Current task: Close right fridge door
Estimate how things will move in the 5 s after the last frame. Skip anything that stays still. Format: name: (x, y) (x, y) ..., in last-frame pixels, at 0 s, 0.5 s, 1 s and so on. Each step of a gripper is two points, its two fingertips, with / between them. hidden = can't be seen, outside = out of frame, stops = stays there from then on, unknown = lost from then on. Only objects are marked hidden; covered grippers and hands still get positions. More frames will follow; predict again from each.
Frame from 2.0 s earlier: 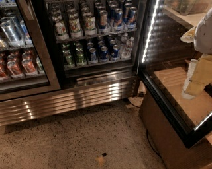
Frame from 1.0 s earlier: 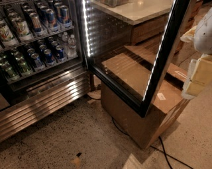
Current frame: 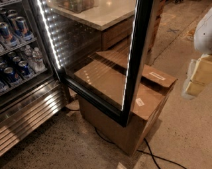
steel-framed glass fridge door: (102, 51) (103, 54) (105, 57) (106, 59) stops
robot gripper with yellow fingers: (188, 97)/(185, 93) (187, 97)/(184, 93) (186, 97)/(183, 92) (184, 96)/(181, 91) (177, 93)/(174, 89) (171, 88)/(169, 84) (166, 80)/(164, 76) (161, 71)/(159, 68) (160, 68)/(158, 64) (161, 67)/(159, 64) (161, 66)/(159, 63)

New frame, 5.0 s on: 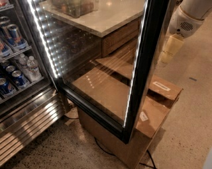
steel-framed glass fridge door: (106, 59) (106, 59) (106, 59) (106, 59) (106, 59) (112, 58) (130, 57) (145, 59) (147, 59) (147, 54) (153, 51)
robot gripper with yellow fingers: (161, 66)/(159, 63) (159, 64)/(158, 60) (158, 60)/(156, 57) (157, 55)/(155, 52) (155, 50)/(153, 47) (154, 46)/(152, 44) (153, 46)/(151, 43) (154, 45)/(152, 43) (156, 45)/(153, 43) (155, 46)/(153, 44) (155, 48)/(152, 45)

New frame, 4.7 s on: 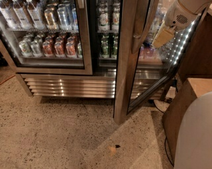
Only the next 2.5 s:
steel-framed glass fridge door: (154, 51) (153, 52) (150, 52) (147, 53) (145, 54) (145, 52)

